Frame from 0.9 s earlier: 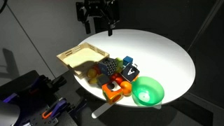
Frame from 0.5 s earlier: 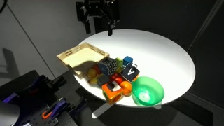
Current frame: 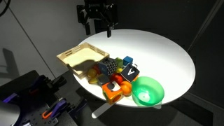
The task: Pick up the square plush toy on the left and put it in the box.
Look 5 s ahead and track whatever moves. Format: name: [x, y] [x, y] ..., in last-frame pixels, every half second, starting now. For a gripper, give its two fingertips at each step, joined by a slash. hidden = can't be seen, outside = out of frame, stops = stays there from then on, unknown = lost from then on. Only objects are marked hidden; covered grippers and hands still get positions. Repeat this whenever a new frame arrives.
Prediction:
black-and-white patterned plush cube: [107, 66] [107, 66] [107, 66] [107, 66] [107, 66] [107, 66] [108, 66] [109, 67] [110, 67] [110, 60] [104, 51]
gripper: [109, 38]/[90, 35] [108, 43]/[92, 40] [110, 46]/[97, 44] [110, 53]/[98, 50] [113, 58]/[101, 55] [113, 61]/[102, 58] [113, 63]/[102, 61] [114, 64]/[102, 61] [113, 65]/[106, 63] [111, 60]/[110, 60] [105, 47]/[103, 47]

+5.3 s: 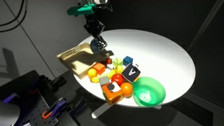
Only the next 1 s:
black-and-white patterned plush cube: [98, 44] [93, 46] [87, 47]
gripper: [98, 41]/[97, 41] [92, 40]/[87, 39] [95, 38]/[83, 38]

